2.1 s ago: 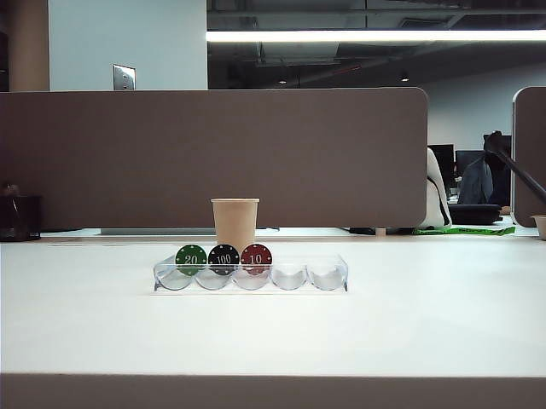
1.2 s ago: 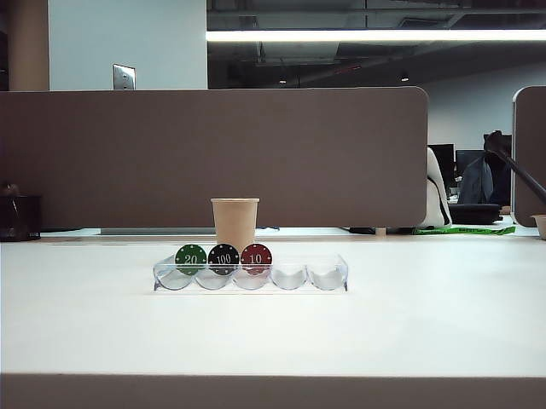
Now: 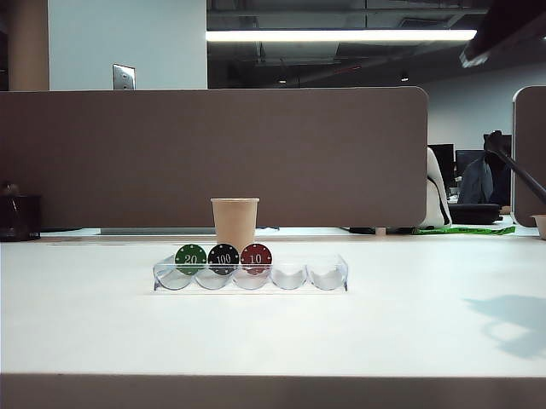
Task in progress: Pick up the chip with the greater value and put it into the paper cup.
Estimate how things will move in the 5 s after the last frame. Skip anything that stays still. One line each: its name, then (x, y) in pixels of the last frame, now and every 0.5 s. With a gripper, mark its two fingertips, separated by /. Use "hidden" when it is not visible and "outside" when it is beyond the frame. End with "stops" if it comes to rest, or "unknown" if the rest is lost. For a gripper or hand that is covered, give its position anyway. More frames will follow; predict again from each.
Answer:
robot's left gripper: outside (31, 71)/(33, 71) (112, 89)/(113, 89) (125, 74)/(126, 74) (152, 127)/(154, 128) (196, 124)/(200, 126) (197, 159)/(196, 161) (198, 171)/(196, 173) (192, 165)/(188, 167) (210, 180)/(204, 186) (217, 195)/(211, 202)
robot's right gripper: (467, 56)/(467, 56) (435, 76)/(435, 76) (409, 65)/(409, 65) (364, 94)/(364, 94) (355, 106)/(355, 106) (349, 105)/(349, 105) (351, 108)/(351, 108) (352, 109)/(352, 109) (352, 110)/(352, 110) (348, 102)/(348, 102) (346, 106)/(346, 106)

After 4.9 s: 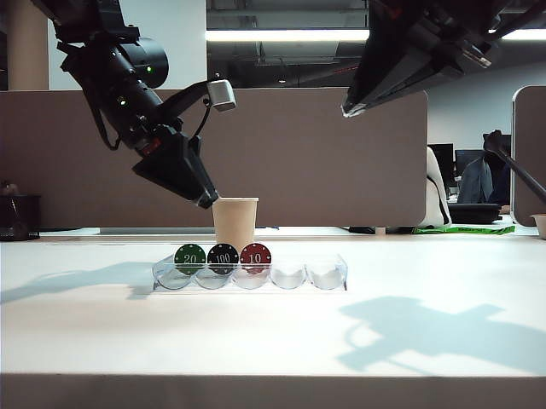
black 100 poker chip: (224, 260) (224, 260) (224, 260) (224, 260) (224, 260) (224, 260) (224, 260) (224, 260) (224, 260) (224, 253) (226, 223)
robot's left gripper: (215, 197)/(209, 203) (221, 199)/(215, 206) (231, 203)/(224, 208) (233, 222)/(227, 229) (237, 228)/(233, 235) (230, 235)/(227, 243) (228, 238)/(226, 243) (229, 242)/(228, 247) (224, 247)/(224, 249) (224, 247)/(224, 248) (225, 216)/(225, 216)

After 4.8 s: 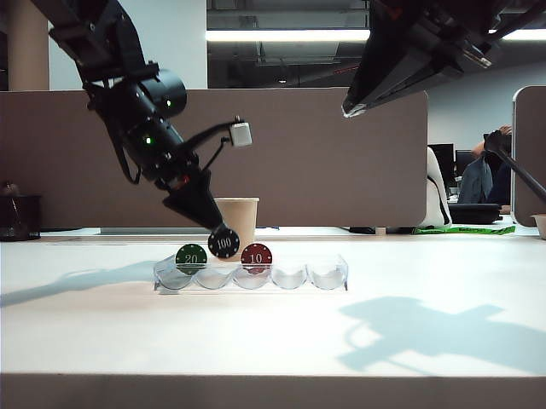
black 100 poker chip: (224, 243) (229, 196) (236, 154) (232, 150) (236, 159) (231, 170) hidden hidden hidden hidden hidden
brown paper cup: (235, 229) (235, 229) (235, 229) (235, 229) (235, 229) (234, 229) (223, 225) (222, 230) stops
robot's left gripper: (224, 233)/(224, 233) (227, 192)/(227, 192) (242, 125)/(242, 126) (230, 141)/(231, 141) (235, 148)/(236, 148) (229, 160)/(229, 160) (228, 159)/(232, 160) (230, 156)/(231, 157) (220, 89)/(221, 89) (185, 49)/(186, 49) (137, 21)/(138, 20)
robot's right gripper: (347, 106)/(347, 106) (347, 106)/(347, 106) (347, 106)/(347, 106) (347, 106)/(347, 106) (351, 100)/(351, 100) (342, 78)/(342, 78) (342, 78)/(342, 78) (343, 81)/(343, 81) (357, 37)/(357, 37) outside outside

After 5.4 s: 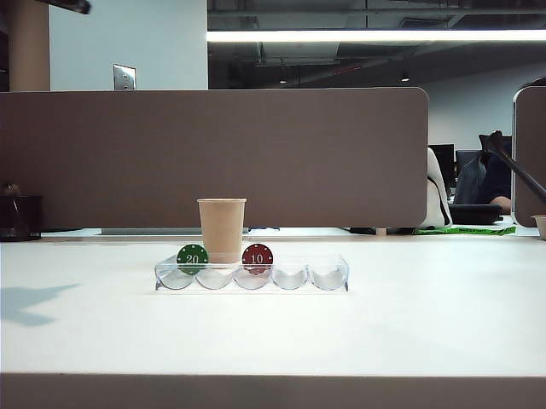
robot's left gripper: (85, 8)/(86, 8) (37, 3)/(39, 3) outside outside outside outside outside outside outside outside outside

